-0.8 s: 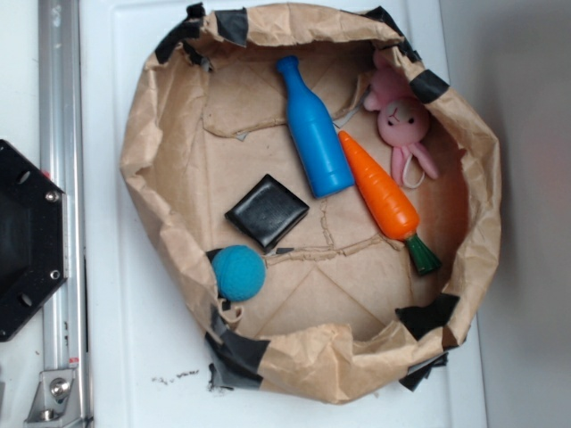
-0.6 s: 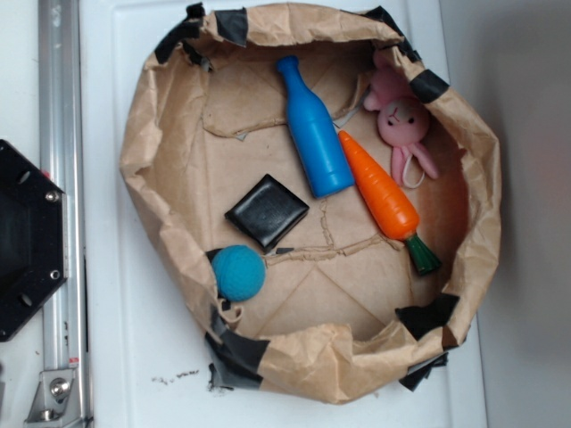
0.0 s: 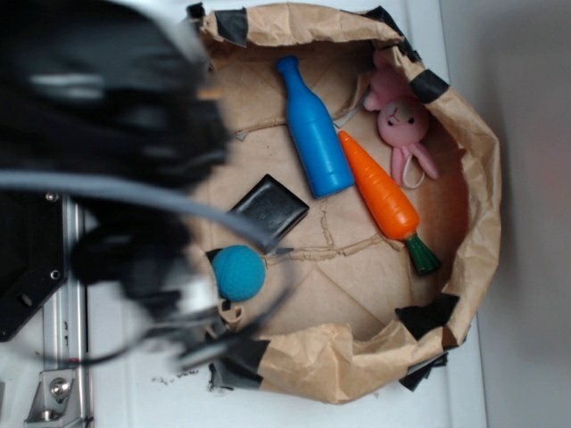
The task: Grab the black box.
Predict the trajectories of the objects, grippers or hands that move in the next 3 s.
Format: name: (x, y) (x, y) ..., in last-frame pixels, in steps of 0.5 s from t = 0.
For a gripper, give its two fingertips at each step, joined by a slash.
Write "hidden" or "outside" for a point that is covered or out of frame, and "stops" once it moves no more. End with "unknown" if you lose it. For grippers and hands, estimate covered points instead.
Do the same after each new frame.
teal ball: (238, 272) (238, 272) (238, 272) (238, 272) (238, 272) (225, 277) (219, 276)
black robot gripper: (196, 351)/(62, 218) (268, 291)/(143, 186) (310, 254)/(193, 157) (328, 242)/(223, 147) (325, 264)/(239, 175) (289, 294)/(226, 196) (272, 309)/(243, 178)

